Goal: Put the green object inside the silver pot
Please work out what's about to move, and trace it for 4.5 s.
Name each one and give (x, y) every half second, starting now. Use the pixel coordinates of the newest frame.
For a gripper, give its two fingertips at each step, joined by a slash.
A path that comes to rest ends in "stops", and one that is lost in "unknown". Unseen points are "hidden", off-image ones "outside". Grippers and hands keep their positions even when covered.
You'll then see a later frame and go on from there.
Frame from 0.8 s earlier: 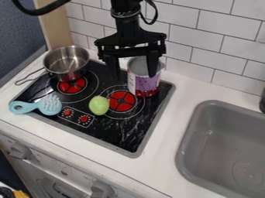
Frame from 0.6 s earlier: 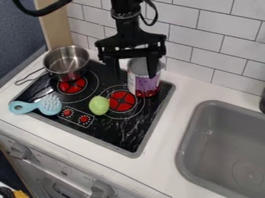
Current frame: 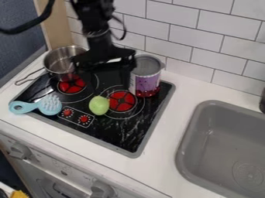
green ball-shaped fruit: (99, 105) (99, 105) (103, 102) (102, 91) (94, 65) (82, 47) (70, 46) (68, 53) (66, 60) (65, 66)
black robot gripper: (90, 92)/(126, 89) (91, 103)/(122, 102) (92, 106)/(119, 107) (90, 99)/(116, 100) (83, 76)/(109, 73) (73, 60)/(96, 54) (62, 57)/(84, 52) (59, 63)/(81, 57) (55, 68)/(79, 62) (52, 72)/(77, 66)

